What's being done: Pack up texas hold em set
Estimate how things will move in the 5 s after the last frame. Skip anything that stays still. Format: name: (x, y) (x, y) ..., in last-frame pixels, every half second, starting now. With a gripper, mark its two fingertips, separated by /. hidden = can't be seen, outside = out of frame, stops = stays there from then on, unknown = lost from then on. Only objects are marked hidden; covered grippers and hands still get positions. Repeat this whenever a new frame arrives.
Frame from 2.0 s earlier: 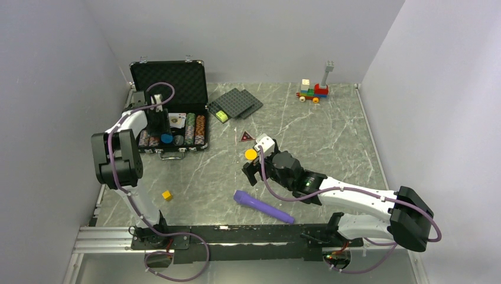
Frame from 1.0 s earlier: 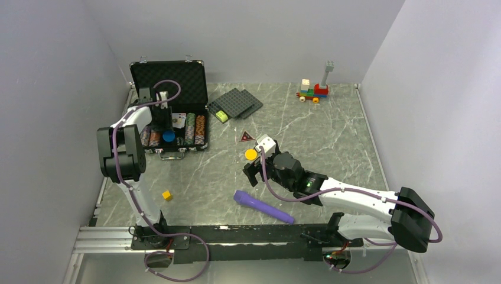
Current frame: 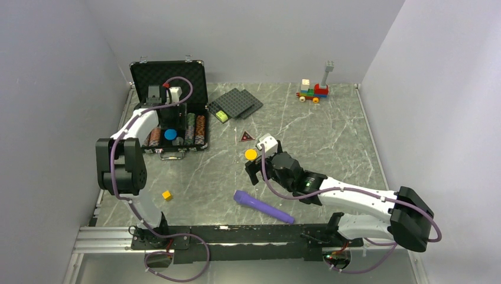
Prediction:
yellow round button: (250, 155) (250, 155) (250, 155) hidden hidden hidden hidden (240, 152) (241, 152) (227, 143) (208, 131)
robot's left gripper: (174, 127)/(188, 128) (174, 130)/(187, 130) (172, 124)/(187, 123) (176, 120)/(192, 120) (178, 120)/(194, 120) (187, 121)/(201, 122) (219, 137)/(227, 138) (233, 147)/(239, 147) (239, 153)/(241, 152) (243, 152)/(243, 152) (210, 133)/(210, 133)
robot's right gripper: (246, 168)/(265, 154) (249, 164)/(269, 154) (249, 158)/(269, 151) (243, 161)/(259, 155) (245, 159)/(259, 154) (246, 157)/(256, 154) (246, 160)/(256, 155) (238, 159)/(248, 152) (239, 157)/(248, 150) (241, 156)/(247, 152) (239, 162)/(256, 150)

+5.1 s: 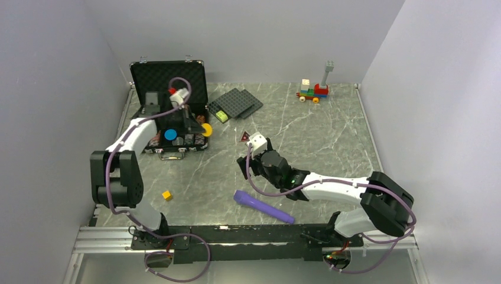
yellow round button: (206, 129) (181, 131) (177, 134) (177, 136) stops
robot's left gripper: (205, 130)/(205, 130) (175, 129)/(175, 129) (176, 135)/(176, 135) (172, 139)/(179, 135) (163, 133)/(173, 130) (178, 127)/(191, 129) (180, 128)/(194, 130) (182, 128)/(195, 131) stops
robot's right gripper: (239, 162)/(256, 150) (241, 164)/(259, 151) (241, 164)/(258, 151) (241, 164)/(258, 151) (242, 163)/(259, 151) (250, 149)/(269, 143) (239, 143)/(259, 141) (239, 138)/(258, 139) (239, 137)/(257, 139) stops

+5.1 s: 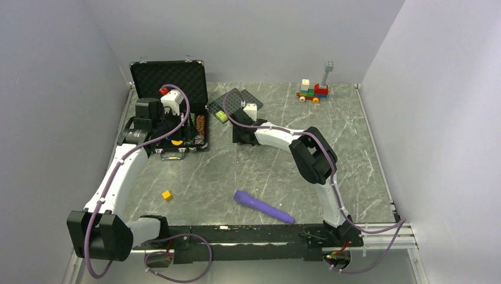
robot's left gripper: (186, 130)/(199, 132) (198, 135)/(209, 136) (215, 142)/(222, 141) (214, 145)/(221, 143) (183, 130)/(195, 129) (141, 131)/(161, 125) (134, 134)/(155, 127) (135, 134)/(156, 127) (136, 134)/(157, 126) stops
robot's right gripper: (239, 139)/(253, 140) (242, 149)/(256, 148) (231, 148)/(245, 144) (228, 145)/(237, 142) (207, 164)/(224, 151) (176, 174)/(190, 159) (161, 188)/(174, 172) (159, 188)/(171, 171) (162, 183)/(172, 171) (185, 183)/(196, 172) (191, 183)/(206, 169)

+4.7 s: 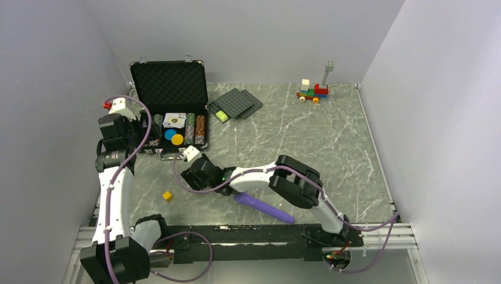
triangular all-in marker: hidden hidden hidden hidden hidden (220, 161) (220, 160) (221, 159) (189, 135) (168, 117) (173, 118)
robot's left gripper: (138, 134)/(158, 126) (140, 133)/(160, 126) (140, 133)/(161, 126) (146, 134)/(165, 127) (192, 144)/(203, 141) (217, 155)/(222, 154) (223, 159)/(225, 159) (223, 157)/(223, 157) (171, 126)/(171, 126) (167, 117)/(167, 117) (174, 117)/(174, 117)
robot's right gripper: (192, 182)/(203, 170) (191, 183)/(206, 170) (192, 183)/(206, 171) (195, 183)/(207, 173) (210, 179)/(222, 168) (213, 167)/(226, 158) (214, 164)/(228, 155) (211, 167)/(231, 152) stops

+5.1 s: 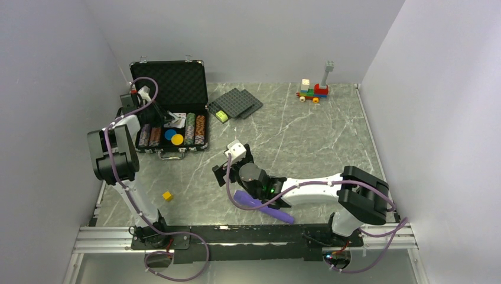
black poker case: (171, 107) (171, 107) (171, 107) (171, 107) (171, 107) (171, 107) (170, 107) (169, 111) (172, 124) (173, 129) (173, 129)
robot's left gripper: (174, 118)/(174, 118) (169, 124)/(176, 120) (159, 119)/(173, 113) (150, 94)/(167, 90) (159, 50)/(177, 50) (168, 58)/(184, 59) (170, 60)/(186, 62) (168, 68)/(184, 70) (169, 121)/(187, 119) (155, 135)/(176, 133) (157, 143)/(177, 142)
robot's right gripper: (214, 167)/(233, 152) (214, 168)/(234, 154) (216, 169)/(236, 155) (235, 162)/(256, 153) (249, 171)/(269, 163) (251, 170)/(272, 163) (257, 171)/(278, 165) (258, 172)/(279, 167) (258, 174)/(278, 168) (248, 177)/(268, 170) (228, 166)/(245, 159)

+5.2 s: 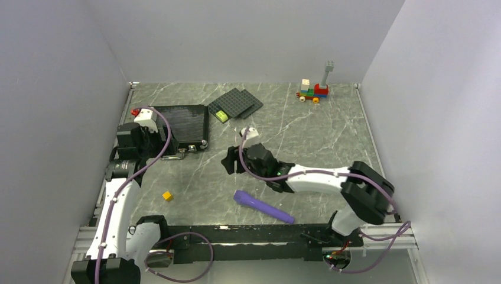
robot's left gripper: (157, 143)/(177, 142) (157, 142)/(177, 141) (158, 142)/(178, 142) (158, 143)/(178, 142) (158, 143)/(178, 142) (157, 143)/(177, 142) (146, 149)/(161, 144) (144, 142)/(154, 138) (142, 149)/(148, 146) (142, 153)/(147, 150) (139, 158)/(145, 154)
robot's right gripper: (222, 161)/(235, 156) (199, 152)/(203, 150) (187, 147)/(190, 145) (189, 152)/(193, 151) (192, 153)/(195, 152) (196, 156)/(200, 155) (203, 149)/(207, 146) (234, 142)/(239, 139) (239, 143)/(244, 140) (241, 145)/(246, 141) (243, 144)/(248, 141)

